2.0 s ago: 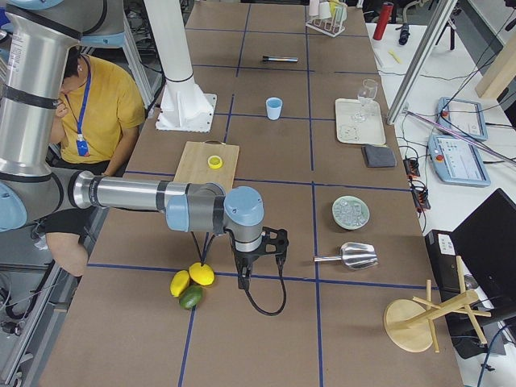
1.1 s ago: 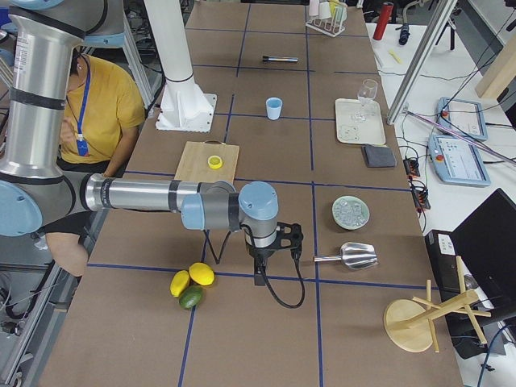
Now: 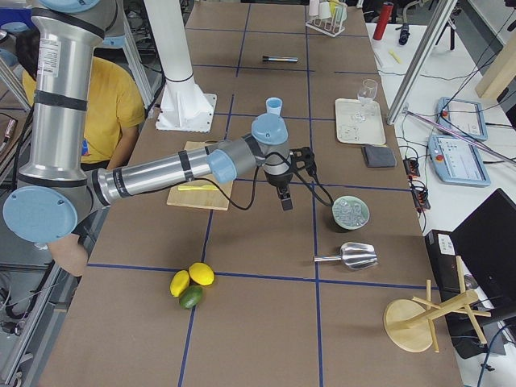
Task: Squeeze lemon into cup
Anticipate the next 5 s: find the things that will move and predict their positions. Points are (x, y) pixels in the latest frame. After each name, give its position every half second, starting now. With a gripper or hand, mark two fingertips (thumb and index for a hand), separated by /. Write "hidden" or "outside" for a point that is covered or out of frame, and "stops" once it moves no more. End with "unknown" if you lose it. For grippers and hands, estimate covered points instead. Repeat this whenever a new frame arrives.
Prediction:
hand on the left: outside outside outside (55, 197)/(50, 205) (61, 199)/(56, 207) (67, 201)/(61, 210) (71, 201)/(67, 210) (73, 201)/(73, 210) stops
robot's right gripper: (281, 188)/(287, 211) (258, 152)/(260, 172) (236, 142)/(235, 158) (222, 143)/(221, 158) (218, 149)/(217, 163) (217, 150)/(216, 165) (218, 150)/(217, 165) (220, 153)/(219, 168) (218, 154)/(218, 169) (215, 155)/(215, 170) (215, 157)/(215, 170)

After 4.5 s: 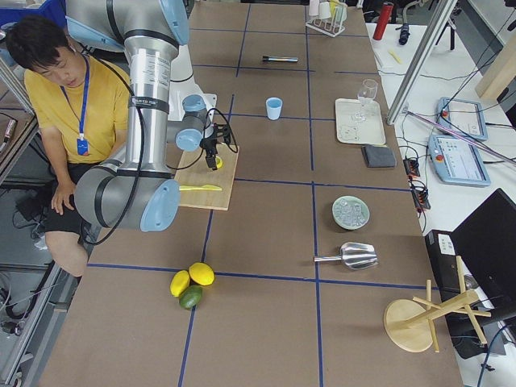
lemon slice: (216, 162) (216, 162) (216, 160) (216, 157) (217, 152) (223, 141) (238, 117) (253, 93) (262, 93) (270, 93) (274, 93)
robot's right gripper: (215, 155)/(215, 170) (215, 157)/(215, 170) (215, 159)/(215, 171) (215, 158)/(215, 168) (216, 149)/(216, 156) (220, 139)/(220, 145) (231, 111)/(231, 117) (253, 89)/(252, 95) (267, 88)/(266, 93) (272, 90)/(271, 94) (274, 90)/(273, 94)

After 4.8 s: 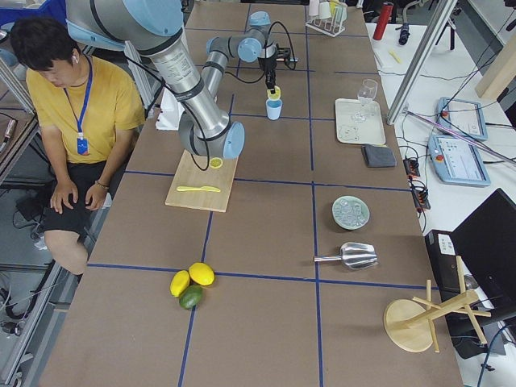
hand on the left: (76, 201)/(72, 209) (76, 201)/(72, 209) (83, 201)/(80, 210) (90, 200)/(89, 211) (95, 200)/(95, 211) outside outside outside outside outside outside
hand on the right: (86, 202)/(88, 210) (87, 202)/(89, 210) (89, 201)/(90, 209) (92, 199)/(92, 209) (93, 198)/(93, 209) outside outside outside (85, 219)/(90, 227) (87, 200)/(90, 207) (89, 179)/(91, 185)
robot's left gripper: outside outside outside outside outside outside outside/(278, 1) outside/(283, 3) (292, 6)/(287, 14) (304, 11)/(296, 18) (313, 14)/(307, 20)
robot's right gripper: (273, 90)/(273, 94) (275, 90)/(274, 94) (275, 91)/(275, 96) (275, 85)/(273, 97) (277, 86)/(277, 98) (291, 110)/(296, 123) (294, 153)/(304, 168) (274, 209)/(282, 230) (252, 237)/(256, 263) (245, 243)/(249, 269) (242, 247)/(245, 274)

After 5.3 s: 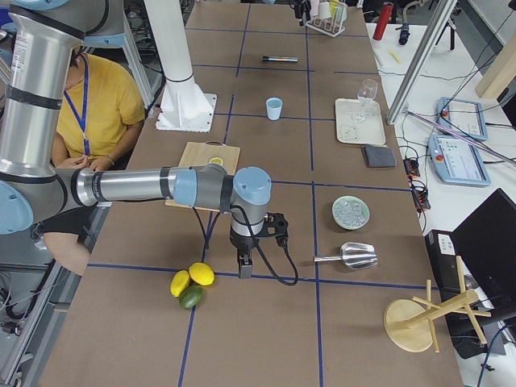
steel muddler with black tip: (280, 59) (280, 59) (280, 59) (280, 59) (280, 59) (280, 59) (282, 57) (285, 54) (289, 50) (293, 47) (290, 60)
hand on the left: (83, 158)/(88, 162) (82, 162)/(85, 166) (82, 156)/(85, 162) (83, 147)/(85, 156) (85, 146)/(87, 155) (90, 148)/(91, 158) (93, 148)/(94, 159) (92, 147)/(94, 158) (92, 145)/(94, 157) stops
hand on the right: (90, 165)/(92, 171) (87, 154)/(88, 166) stops
robot's left gripper: (308, 22)/(301, 27) (299, 36)/(296, 42) (296, 46)/(294, 53) (292, 55)/(291, 61) (292, 58)/(291, 64) (292, 62)/(292, 65) (292, 61)/(292, 63) (300, 57)/(298, 58) (307, 41)/(304, 41) (309, 33)/(304, 33) (302, 47)/(298, 47)
robot's right gripper: (240, 249)/(242, 276) (238, 251)/(240, 279) (238, 252)/(241, 280) (238, 254)/(240, 282) (237, 255)/(240, 283) (237, 256)/(239, 284) (236, 256)/(239, 285) (236, 256)/(239, 285) (236, 257)/(238, 286) (236, 256)/(236, 286) (236, 248)/(235, 278)

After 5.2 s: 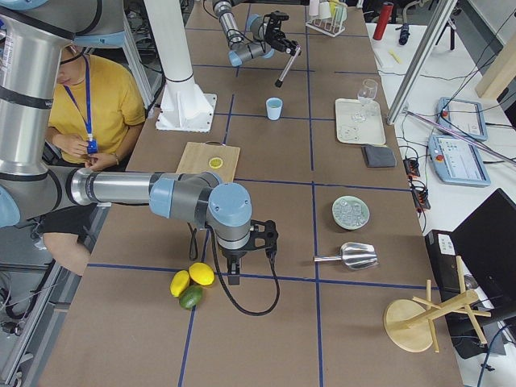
steel muddler with black tip: (289, 67) (286, 76) (284, 86) (282, 87) (281, 88) (282, 84) (285, 76) (285, 69) (284, 62) (283, 56) (280, 53)
hand on the left: (87, 143)/(88, 152) (92, 138)/(94, 146) (97, 133)/(100, 140) (93, 133)/(96, 139) (90, 133)/(92, 138) (87, 133)/(89, 138) (84, 132)/(87, 137) (85, 133)/(91, 138) (88, 134)/(95, 139) (90, 134)/(98, 139) (92, 131)/(99, 136)
hand on the right: (90, 155)/(85, 163) (91, 159)/(90, 167) (91, 163)/(93, 170) (93, 156)/(89, 160) (95, 149)/(84, 150) (93, 144)/(80, 145) (86, 141)/(75, 144) (84, 144)/(73, 148) (82, 148)/(72, 153) stops
robot's left gripper: (299, 55)/(295, 55) (296, 69)/(292, 70) (294, 77)/(289, 77) (293, 86)/(289, 87) (291, 85)/(287, 86) (294, 68)/(289, 69) (298, 66)/(293, 68) (301, 76)/(297, 79) (301, 71)/(298, 74) (296, 58)/(294, 62) (293, 54)/(292, 58)

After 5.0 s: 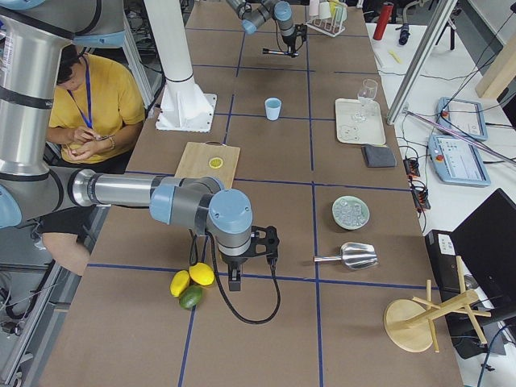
hand on the left: (92, 131)/(99, 136) (95, 130)/(104, 135) (97, 129)/(106, 134) (98, 128)/(107, 134) (95, 127)/(104, 134) (89, 125)/(95, 131) (85, 124)/(89, 129) (91, 140)/(97, 146) (94, 151)/(99, 157) (92, 156)/(96, 162) (91, 160)/(92, 167)
hand on the right: (80, 148)/(69, 153) (79, 147)/(68, 151) (79, 147)/(67, 150) (80, 149)/(70, 154) (82, 150)/(74, 156) (85, 151)/(78, 158) (89, 153)/(82, 160) (88, 162)/(83, 168) (88, 166)/(84, 173) outside outside
robot's left gripper: (293, 54)/(292, 58) (292, 56)/(291, 60) (293, 51)/(291, 62) (302, 34)/(298, 45) (300, 3)/(295, 11) outside/(276, 2) outside outside stops
robot's right gripper: (237, 253)/(236, 284) (238, 257)/(238, 287) (238, 257)/(237, 288) (237, 257)/(237, 288) (237, 257)/(237, 288) (238, 257)/(237, 288) (239, 255)/(238, 286) (239, 255)/(239, 286) (239, 255)/(238, 286) (240, 252)/(240, 282) (245, 244)/(246, 272)

